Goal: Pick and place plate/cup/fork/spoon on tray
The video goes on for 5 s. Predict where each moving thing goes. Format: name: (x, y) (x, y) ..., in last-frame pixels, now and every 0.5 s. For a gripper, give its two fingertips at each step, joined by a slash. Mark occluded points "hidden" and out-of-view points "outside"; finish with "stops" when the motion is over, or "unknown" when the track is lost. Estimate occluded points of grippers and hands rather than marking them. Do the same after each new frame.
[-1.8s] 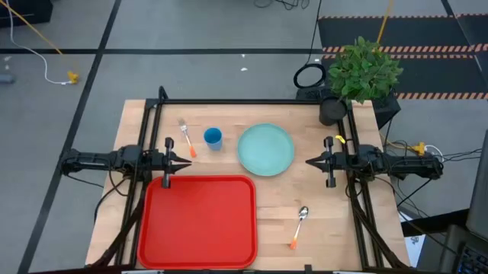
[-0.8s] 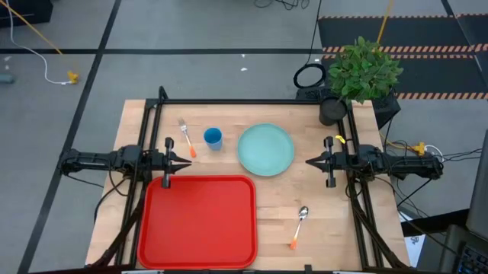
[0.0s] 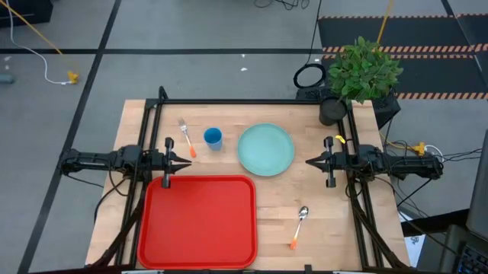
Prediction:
robot's left gripper: (191, 163)/(191, 165) (191, 163)/(191, 165) (191, 162)/(191, 164) (190, 159)/(190, 161) (172, 143)/(172, 145) (178, 129)/(179, 132) (201, 123)/(201, 125) (211, 137)/(211, 139) (212, 137)/(213, 146) (214, 140)/(215, 148) (213, 143)/(213, 144)

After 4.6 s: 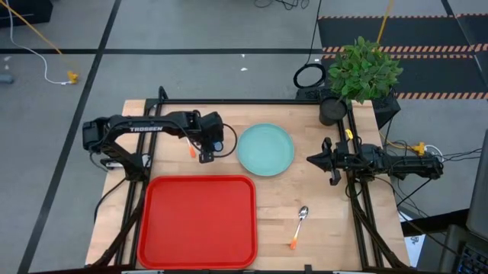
blue cup: (213, 139) (213, 140) (196, 159) (180, 178) (166, 193) hidden hidden hidden hidden hidden (154, 186)
robot's left gripper: (213, 141)/(214, 148) (213, 143)/(213, 144) (207, 158)/(207, 159) (186, 185)/(186, 186) (168, 196)/(168, 196) (160, 196)/(160, 196) (158, 192)/(158, 193) (157, 192)/(159, 196) (155, 186)/(158, 192) (175, 173)/(178, 179) (182, 169)/(185, 176)
robot's right gripper: (307, 160)/(307, 160) (307, 160)/(307, 160) (304, 161)/(304, 161) (300, 161)/(300, 161) (299, 164)/(299, 164) (294, 159)/(294, 159) (282, 172)/(282, 170) (268, 182)/(268, 173) (269, 182)/(269, 173) (262, 181)/(263, 173) (260, 179)/(261, 170)

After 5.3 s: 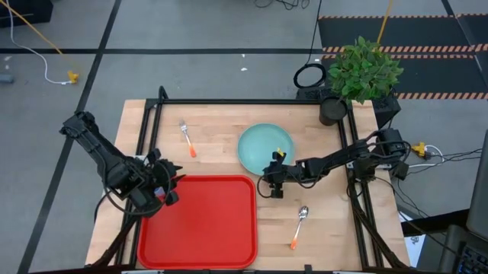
teal plate: (265, 150) (265, 149) (260, 154) (248, 165) (233, 177) (207, 204) (194, 220) (193, 223) (194, 219) stops
robot's left gripper: (183, 167)/(186, 174) (183, 168)/(186, 175) (185, 169)/(188, 176) (186, 169)/(189, 176) (199, 170)/(201, 177) (202, 170)/(204, 177) (204, 170)/(207, 177) (205, 168)/(208, 175) stops
robot's right gripper: (260, 178)/(261, 171) (260, 175)/(260, 174) (260, 175)/(260, 175) (255, 192)/(255, 192) (240, 207)/(240, 207) (218, 236)/(218, 236) (212, 249)/(212, 249) (212, 249)/(212, 249) (212, 246)/(211, 246) (211, 243)/(210, 241) (214, 249)/(210, 244)

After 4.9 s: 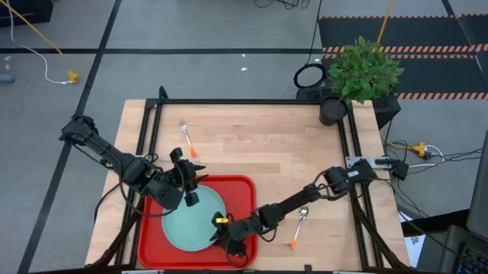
robot's left gripper: (206, 167)/(208, 174) (211, 156)/(214, 163) (210, 147)/(214, 153) (209, 143)/(213, 149) (206, 141)/(211, 146) (190, 139)/(196, 141) (184, 141)/(191, 141) (181, 137)/(188, 137) (182, 135)/(189, 135) stops
robot's right gripper: (213, 247)/(210, 242) (223, 231)/(221, 226) (227, 212)/(226, 212) (224, 216)/(224, 216) (248, 204)/(248, 204) (261, 196)/(261, 196) stops

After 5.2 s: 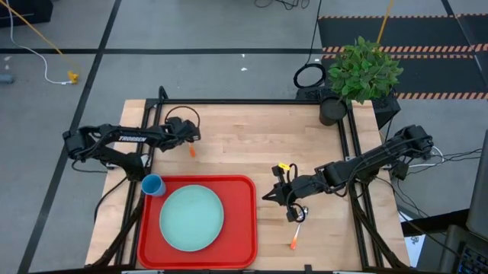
fork with orange handle: (188, 139) (188, 139) (186, 139) (186, 139) (197, 138) (213, 142) (225, 154) (233, 167) (239, 175) (242, 178) (243, 180)
robot's left gripper: (181, 132)/(188, 132) (180, 132)/(187, 131) (181, 133)/(185, 132) (185, 132)/(186, 132) (197, 130)/(198, 130) (221, 133)/(221, 133) (230, 148)/(230, 149) (235, 159)/(235, 160) (247, 167)/(247, 167) (246, 171)/(246, 172) (245, 174)/(245, 176)
robot's right gripper: (262, 197)/(262, 197) (262, 197)/(262, 197) (262, 197)/(262, 197) (262, 197)/(262, 197) (251, 189)/(251, 189) (234, 195)/(234, 195) (229, 188)/(230, 181) (228, 189)/(228, 178) (228, 189)/(227, 178) (228, 188)/(228, 184) (230, 189)/(229, 186)

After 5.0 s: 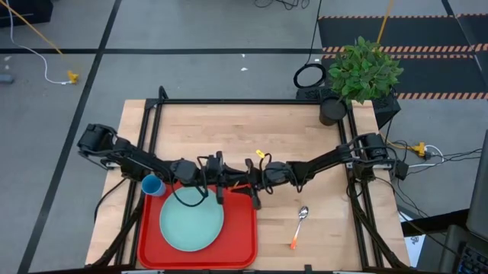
fork with orange handle: (243, 180) (243, 182) (245, 184) (246, 187) (246, 191) (247, 196) (248, 200) (248, 202) (249, 201) (250, 194) (252, 183)
robot's left gripper: (245, 174)/(245, 176) (244, 177)/(244, 179) (243, 179)/(243, 185) (235, 179)/(235, 188) (233, 170)/(232, 183) (237, 167)/(237, 185) (246, 181)/(243, 192) (245, 187)/(244, 193) (244, 191)/(244, 192) (239, 183)/(239, 183) (236, 165)/(236, 166)
robot's right gripper: (230, 189)/(229, 186) (231, 194)/(231, 191) (233, 195)/(233, 192) (235, 199)/(235, 196) (240, 208)/(239, 205) (245, 214)/(244, 212) (247, 217)/(246, 214) (249, 219)/(248, 217) (252, 221)/(250, 218) (248, 208)/(246, 198) (254, 177)/(259, 162)

